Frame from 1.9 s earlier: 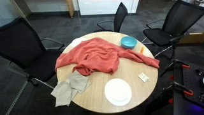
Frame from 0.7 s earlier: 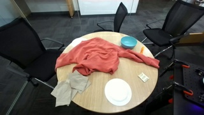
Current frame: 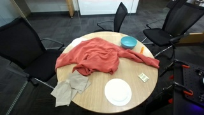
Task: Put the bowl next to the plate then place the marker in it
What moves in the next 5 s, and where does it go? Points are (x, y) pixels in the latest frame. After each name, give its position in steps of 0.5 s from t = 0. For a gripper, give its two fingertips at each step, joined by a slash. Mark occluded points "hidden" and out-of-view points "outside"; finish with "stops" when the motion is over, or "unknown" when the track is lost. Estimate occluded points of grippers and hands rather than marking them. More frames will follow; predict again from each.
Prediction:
gripper: (176, 7)/(168, 7) (168, 14)/(158, 13) (163, 19)/(152, 16) (158, 26)/(148, 23) (157, 29)/(147, 26) (157, 29)/(146, 26) (149, 34)/(139, 32) (143, 40)/(134, 38) (142, 43)/(133, 41) (140, 45)/(133, 44) (137, 45)/(135, 44)

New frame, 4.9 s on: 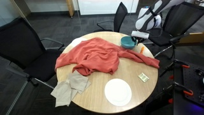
teal bowl: (128, 42) (127, 37) (126, 33) (132, 37) (136, 45) (138, 52) (140, 60) (138, 64) (135, 66) (131, 67) (131, 68)
gripper: (137, 45)/(135, 45) (135, 40)/(134, 40) (134, 34)/(134, 34) (140, 37)/(140, 37) (146, 43)/(145, 43) (145, 49)/(144, 50) (145, 55)/(145, 55) (143, 58)/(143, 58) (138, 59)/(138, 59) (132, 59)/(132, 59) (130, 60)/(130, 60)

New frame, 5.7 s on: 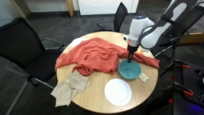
gripper: (129, 60)/(129, 62) (132, 52)/(129, 57) (139, 42)/(132, 46) (144, 39)/(135, 41) (147, 43)/(137, 42) (148, 46)/(138, 43) (148, 47)/(139, 44) (148, 48)/(139, 46) (149, 51)/(141, 49) (146, 51)/(143, 50) (143, 48)/(142, 48)

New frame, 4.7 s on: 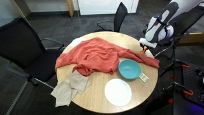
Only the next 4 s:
orange marker: (144, 50) (140, 46) (135, 43) (131, 49) (130, 57) (130, 61) (130, 65) (128, 72) (128, 72)
gripper: (146, 50)/(144, 50) (142, 46)/(140, 45) (136, 41)/(134, 40) (131, 46)/(129, 46) (129, 54)/(127, 54) (129, 57)/(126, 58) (128, 61)/(126, 62) (131, 60)/(123, 62) (132, 59)/(122, 62)

